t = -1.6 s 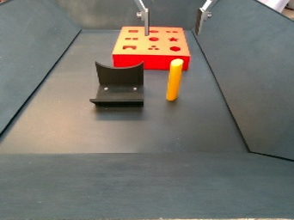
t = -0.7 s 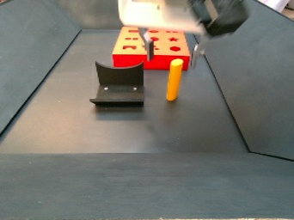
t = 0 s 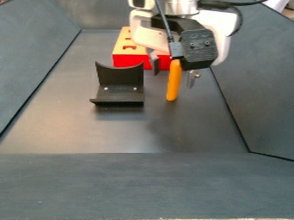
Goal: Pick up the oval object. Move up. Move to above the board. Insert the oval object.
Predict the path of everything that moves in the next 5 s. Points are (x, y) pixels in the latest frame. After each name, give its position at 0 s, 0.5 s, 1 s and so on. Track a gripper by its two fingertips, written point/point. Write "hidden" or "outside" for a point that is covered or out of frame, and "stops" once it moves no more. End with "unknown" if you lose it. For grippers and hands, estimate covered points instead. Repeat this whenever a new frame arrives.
yellow oval peg: (175, 79) (176, 80) (178, 80) (179, 81) (180, 73) (181, 56) (181, 28) (183, 2) (178, 0) hidden hidden
gripper: (157, 74)/(188, 85) (163, 70)/(192, 82) (171, 74)/(184, 79) (174, 75)/(187, 81) (173, 73)/(186, 78) (174, 50)/(188, 55) (175, 18)/(192, 24) outside outside outside outside

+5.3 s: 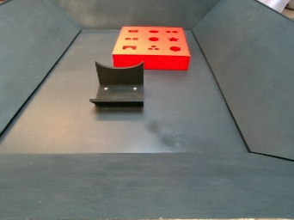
yellow oval peg: hidden hidden (150, 0) (146, 11) (149, 18) (151, 20) (151, 21) (152, 22) stops
gripper: outside outside outside (140, 5)/(152, 6) (144, 13)/(155, 14) (145, 15)/(156, 16) (145, 17)/(157, 17) stops

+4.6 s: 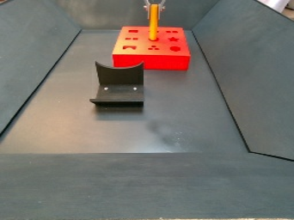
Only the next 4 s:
yellow oval peg: (153, 23) (153, 23) (153, 24) (154, 24) (154, 23) (154, 23) (153, 23) (157, 29) (154, 34)
gripper: (148, 18)/(159, 18) (148, 17)/(159, 18) (148, 18)/(159, 19) (148, 19)/(159, 20) (149, 18)/(160, 18) (147, 18)/(159, 19) (148, 18)/(159, 19) (151, 25)/(162, 25) (148, 29)/(159, 30)

